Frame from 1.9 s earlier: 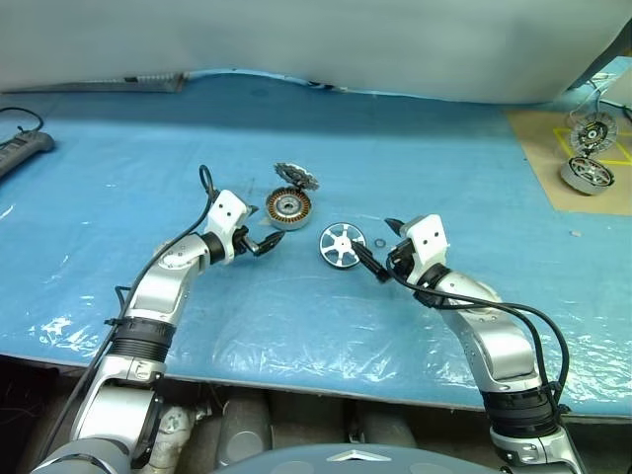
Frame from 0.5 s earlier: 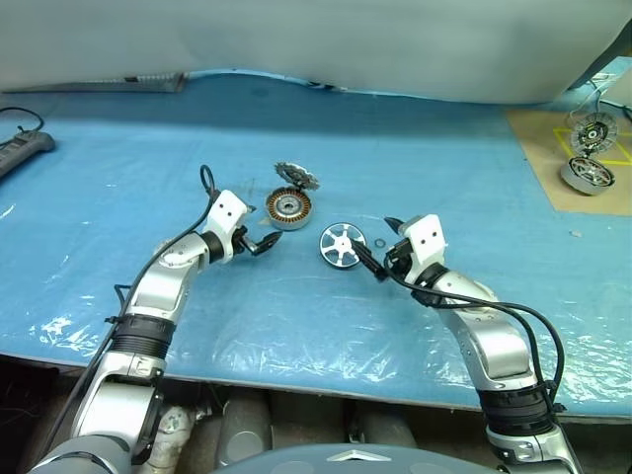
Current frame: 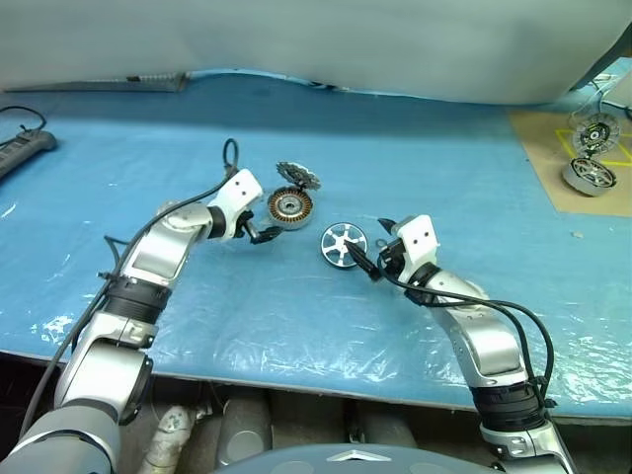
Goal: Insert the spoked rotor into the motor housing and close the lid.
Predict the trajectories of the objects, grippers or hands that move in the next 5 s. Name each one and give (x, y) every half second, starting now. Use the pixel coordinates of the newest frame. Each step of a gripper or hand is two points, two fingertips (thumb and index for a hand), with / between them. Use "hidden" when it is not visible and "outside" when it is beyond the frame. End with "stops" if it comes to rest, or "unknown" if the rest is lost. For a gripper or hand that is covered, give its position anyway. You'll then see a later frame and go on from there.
motor housing with lid: (290, 202) (290, 202) (298, 202) (298, 202) (298, 202) (298, 202) (298, 202) (298, 202) (299, 209) (300, 229) (299, 247)
left gripper: (262, 200)/(283, 228) (287, 196)/(284, 225) (299, 192)/(288, 222) (301, 192)/(292, 223) (303, 193)/(295, 223) (297, 192)/(286, 225) (304, 194)/(295, 227) (301, 203)/(291, 234) (302, 213)/(295, 231) (302, 232)/(295, 253) (303, 247)/(295, 281)
right gripper: (345, 241)/(377, 219) (343, 235)/(375, 212) (344, 236)/(375, 213) (344, 238)/(375, 214) (345, 239)/(374, 215) (344, 245)/(371, 219) (343, 244)/(370, 218) (342, 247)/(371, 221) (341, 248)/(370, 223) (337, 249)/(368, 226) (335, 249)/(366, 227)

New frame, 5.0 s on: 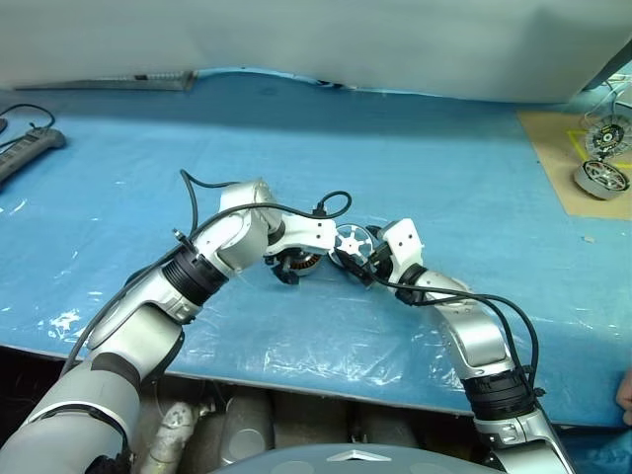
motor housing with lid: (299, 247) (297, 248) (293, 245) (280, 232) (266, 219) (261, 213) (261, 213) (261, 213) (265, 213) stops
left gripper: (303, 247)/(295, 281) (293, 236)/(288, 275) (284, 248)/(296, 290) (273, 245)/(293, 282) (261, 241)/(289, 274) (258, 215)/(284, 249) (259, 203)/(270, 237) (263, 202)/(267, 237) (263, 209)/(264, 245) (266, 211)/(267, 247) (269, 211)/(270, 247)
right gripper: (335, 249)/(366, 227) (335, 249)/(366, 226) (345, 253)/(376, 231) (350, 252)/(382, 231) (355, 252)/(388, 232) (355, 251)/(387, 232) (352, 247)/(384, 227) (349, 244)/(380, 223) (345, 246)/(375, 223) (344, 248)/(373, 225) (344, 250)/(373, 228)
human hand: (624, 419)/(618, 399) (545, 226)/(540, 210) (311, 240)/(296, 203) (395, 254)/(381, 226) (480, 268)/(467, 249) (597, 374)/(610, 366) (611, 393)/(621, 380) (613, 398)/(622, 383) (616, 402)/(625, 388) (619, 405)/(626, 392) (619, 406)/(627, 393)

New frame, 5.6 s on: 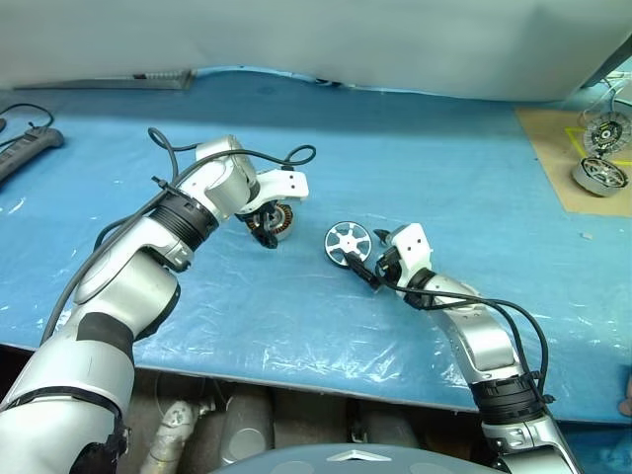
motor housing with lid: (269, 213) (269, 215) (271, 222) (279, 241) (284, 249) (282, 247) (280, 246) stops
left gripper: (273, 212)/(274, 246) (275, 219)/(274, 245) (277, 226)/(275, 247) (286, 243)/(284, 265) (291, 248)/(292, 276) (292, 240)/(297, 278) (296, 249)/(308, 294) (278, 243)/(302, 277) (244, 253)/(275, 279) (246, 247)/(277, 275) (249, 245)/(281, 274)
right gripper: (344, 254)/(373, 231) (343, 253)/(373, 230) (341, 252)/(372, 230) (339, 253)/(370, 231) (339, 254)/(370, 232) (340, 253)/(371, 231) (344, 253)/(374, 231) (368, 245)/(402, 227) (383, 247)/(417, 232) (366, 248)/(395, 233) (367, 248)/(378, 242)

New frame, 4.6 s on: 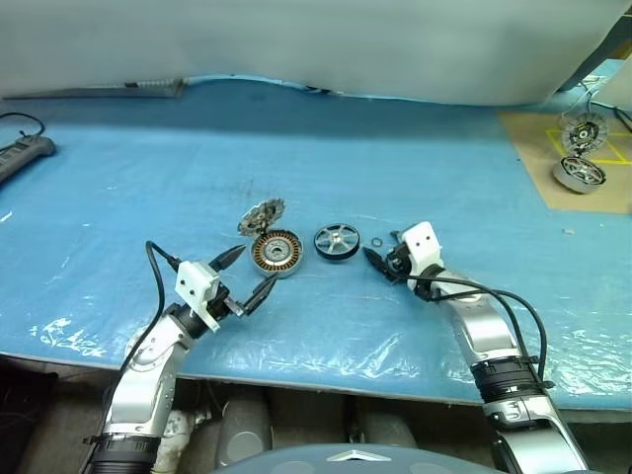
small dark washer: (376, 242) (376, 242) (392, 210) (305, 227) (276, 244) (272, 248) (275, 250) (275, 250) (276, 250) (279, 245) (278, 239)
left gripper: (246, 246)/(278, 275) (249, 244)/(281, 272) (248, 236)/(280, 261) (248, 237)/(281, 261) (248, 240)/(282, 263) (248, 242)/(282, 266) (249, 243)/(282, 268) (249, 245)/(282, 267) (250, 253)/(283, 274) (247, 254)/(280, 275) (244, 244)/(276, 267)
right gripper: (362, 248)/(391, 233) (370, 244)/(380, 239) (387, 211)/(398, 206) (302, 229)/(309, 221) (273, 247)/(280, 238) (267, 252)/(278, 238) (268, 254)/(283, 228) (280, 236)/(291, 222) (295, 248)/(298, 242) (294, 250)/(298, 244) (297, 244)/(301, 238)

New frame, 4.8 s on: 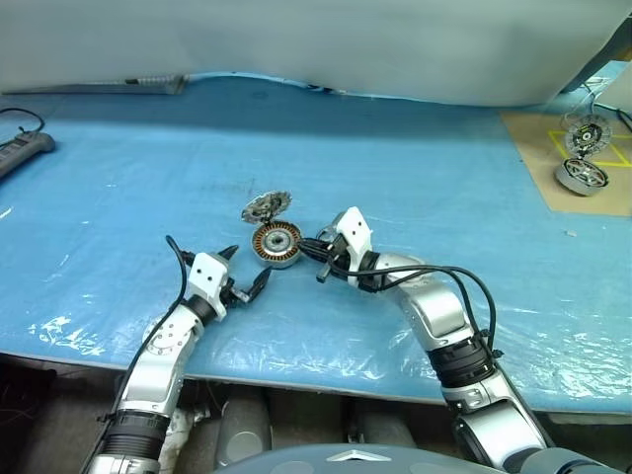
left gripper: (238, 246)/(271, 268) (252, 242)/(283, 266) (258, 242)/(293, 268) (246, 236)/(280, 260) (249, 247)/(284, 268) (252, 247)/(288, 269) (255, 248)/(291, 270) (257, 248)/(293, 270) (261, 250)/(296, 272) (264, 252)/(299, 275) (266, 253)/(301, 276)
right gripper: (296, 245)/(300, 239) (299, 242)/(303, 236) (298, 244)/(302, 238) (268, 227)/(272, 221) (278, 242)/(281, 236) (275, 241)/(279, 235) (276, 241)/(280, 236) (283, 239)/(288, 234) (303, 236)/(310, 231) (323, 234)/(332, 229) (326, 239)/(337, 233)

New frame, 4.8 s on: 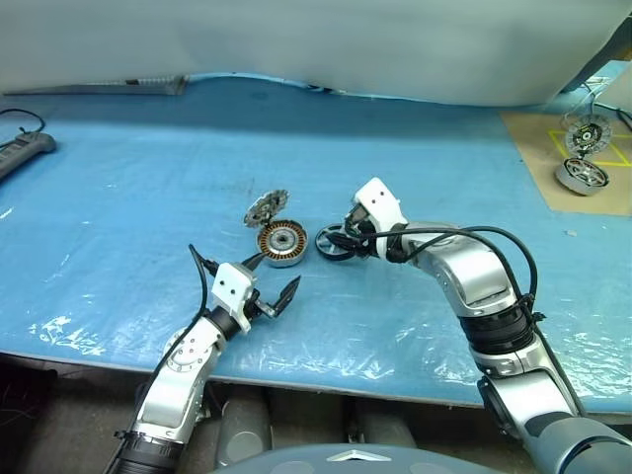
spoked rotor: (337, 243) (340, 245) (343, 247) (338, 242) (323, 226) (300, 228) (290, 233) (285, 237) stops
left gripper: (266, 253)/(300, 276) (267, 253)/(301, 276) (268, 254)/(302, 276) (268, 254)/(302, 277) (267, 254)/(301, 277) (262, 254)/(297, 277) (257, 255)/(292, 277) (255, 256)/(290, 277) (255, 255)/(290, 277) (230, 245)/(254, 258) (193, 231)/(199, 231)
right gripper: (325, 236)/(336, 231) (329, 243)/(340, 237) (332, 250)/(343, 242) (330, 248)/(340, 239) (317, 232)/(328, 222) (297, 234)/(306, 223) (288, 240)/(297, 229) (286, 245)/(295, 233) (285, 246)/(293, 234) (290, 236)/(295, 230) (300, 233)/(305, 228)

